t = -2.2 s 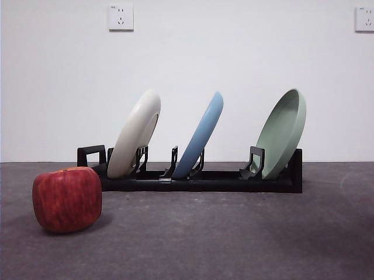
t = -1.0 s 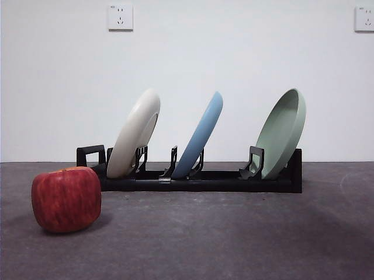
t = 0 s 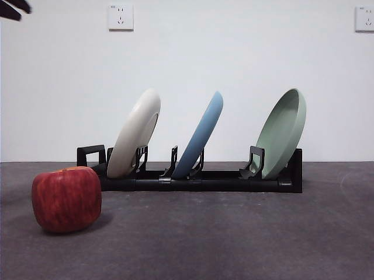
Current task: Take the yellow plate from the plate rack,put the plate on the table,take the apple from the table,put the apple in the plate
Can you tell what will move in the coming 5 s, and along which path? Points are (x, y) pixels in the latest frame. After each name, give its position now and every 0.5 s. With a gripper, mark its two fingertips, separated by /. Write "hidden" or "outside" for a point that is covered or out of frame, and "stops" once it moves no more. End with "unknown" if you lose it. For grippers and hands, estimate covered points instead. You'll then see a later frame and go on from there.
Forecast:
pale yellow plate: (134, 134) (134, 134) (134, 134) (134, 134) (134, 106) (127, 40) (148, 16) (191, 88) (220, 208) (223, 214) (223, 214)
left gripper: (20, 18)/(30, 10) (80, 41)/(99, 24) (127, 76)/(148, 62) (141, 97)/(159, 93) (140, 67)/(156, 69) outside outside outside (256, 217)/(269, 233) (247, 142)/(287, 152) outside

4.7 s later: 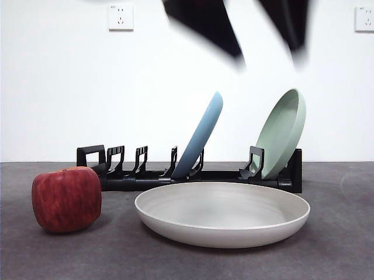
red apple: (67, 199) (67, 199) (67, 199) (67, 200) (79, 137) (176, 80) (231, 164) (222, 193) (223, 193) (218, 192) (217, 192)
right gripper: outside (196, 0)/(243, 16) (100, 34)/(159, 66) (29, 169)/(106, 165) (39, 146)/(110, 139) (146, 95)/(204, 90) (203, 180)/(257, 170) (195, 208)/(248, 197) (192, 212)/(250, 202) (192, 156)/(247, 158) (197, 95)/(252, 108)

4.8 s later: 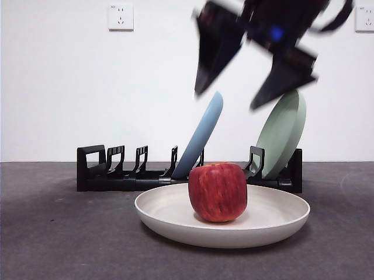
right gripper: (197, 95)/(252, 108) outside outside (370, 30)/(373, 50) (370, 30)/(373, 50) (370, 30)/(373, 50) (370, 30)/(373, 50) (371, 31)/(373, 50) outside outside outside

